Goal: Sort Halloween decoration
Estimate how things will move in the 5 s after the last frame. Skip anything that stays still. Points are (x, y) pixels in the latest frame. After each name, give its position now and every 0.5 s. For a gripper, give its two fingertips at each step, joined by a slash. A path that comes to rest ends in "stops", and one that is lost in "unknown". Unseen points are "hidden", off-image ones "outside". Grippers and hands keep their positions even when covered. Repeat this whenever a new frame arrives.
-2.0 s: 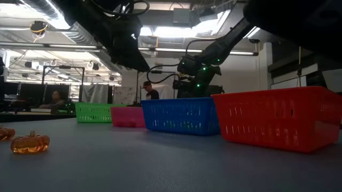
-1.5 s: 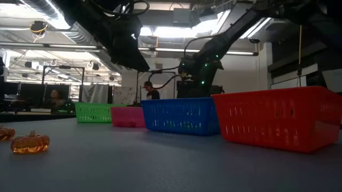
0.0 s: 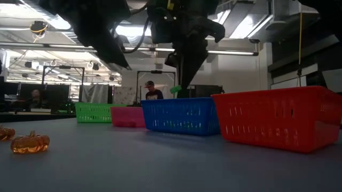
robot's left gripper: (128, 66)/(122, 58) (111, 58)/(101, 45) (105, 46)/(86, 28) (110, 28)/(89, 8) (87, 41)/(60, 20) (59, 96)/(18, 87) (54, 121)/(12, 119) (56, 121)/(15, 119) (47, 153)/outside (44, 155)/(10, 161) (49, 151)/(22, 155)
robot's right gripper: (183, 84)/(182, 85) (183, 82)/(178, 86) (209, 60)/(202, 66) (220, 38)/(212, 46) (231, 26)/(222, 34) outside outside (281, 19)/(275, 27) (289, 48)/(284, 55) (287, 45)/(282, 52) (287, 45)/(282, 52)

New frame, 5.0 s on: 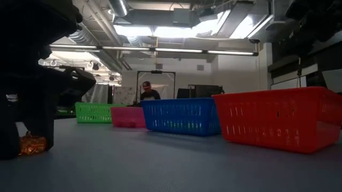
translucent orange pumpkin: (28, 145) (113, 119) (197, 60) (247, 52) (249, 53) hidden hidden hidden hidden hidden hidden
robot's left gripper: (47, 152)/(20, 156) (116, 123)/(104, 122) (202, 63)/(199, 62) (247, 50)/(249, 48) (253, 53)/(257, 48) (251, 56)/(257, 49) (228, 35)/(234, 26) (133, 54)/(135, 42) (57, 67)/(48, 57) (19, 98)/(7, 95) outside

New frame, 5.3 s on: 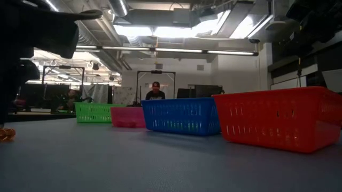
translucent orange pumpkin: (3, 134) (3, 135) (3, 135) (3, 135) (4, 135) (13, 133) (45, 123) (153, 80) (213, 43) (250, 47) hidden
robot's left gripper: outside (10, 132)/outside (2, 132)/outside outside outside outside (30, 133)/(28, 131) (156, 85)/(160, 77) (210, 42)/(213, 34) (254, 52)/(258, 44) (255, 55)/(263, 40)

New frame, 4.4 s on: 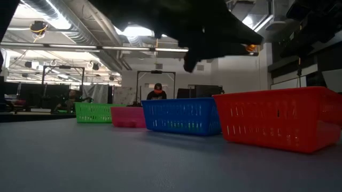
robot's left gripper: (249, 47)/(253, 40) (256, 54)/(263, 41) (255, 56)/(263, 40) (254, 56)/(262, 41) (235, 29)/(240, 17) (214, 34)/(218, 27) (201, 47)/(205, 42) (182, 64)/(186, 61) (160, 90)/(163, 89) (161, 105)/(164, 105) (160, 114)/(162, 115)
robot's right gripper: (288, 47)/(282, 54) (288, 47)/(282, 54) (288, 46)/(283, 54) (295, 27)/(295, 28) (284, 26)/(284, 26) (283, 27)/(283, 27) (283, 25)/(283, 25) (280, 43)/(279, 43) (278, 45)/(278, 46) stops

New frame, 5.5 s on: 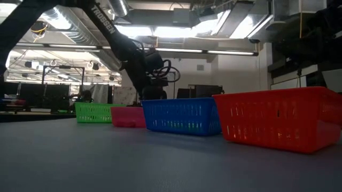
robot's left gripper: (160, 115)/(161, 116) (160, 122)/(161, 123) (160, 124)/(162, 125) (161, 125)/(162, 125) (161, 125)/(162, 125) (161, 125)/(162, 125) (161, 125)/(161, 125) (161, 115)/(162, 115) (145, 96)/(145, 96) (110, 84)/(110, 85) (111, 84)/(110, 85)

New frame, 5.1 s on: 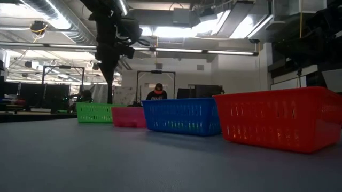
robot's left gripper: (111, 84)/(110, 85) (115, 84)/(115, 84) (113, 76)/(113, 76) (107, 70)/(107, 70) (101, 78)/(101, 78) (105, 71)/(105, 71) (101, 63)/(101, 63) (91, 55)/(91, 55) (85, 44)/(85, 44) (85, 45)/(85, 45) (85, 50)/(85, 50)

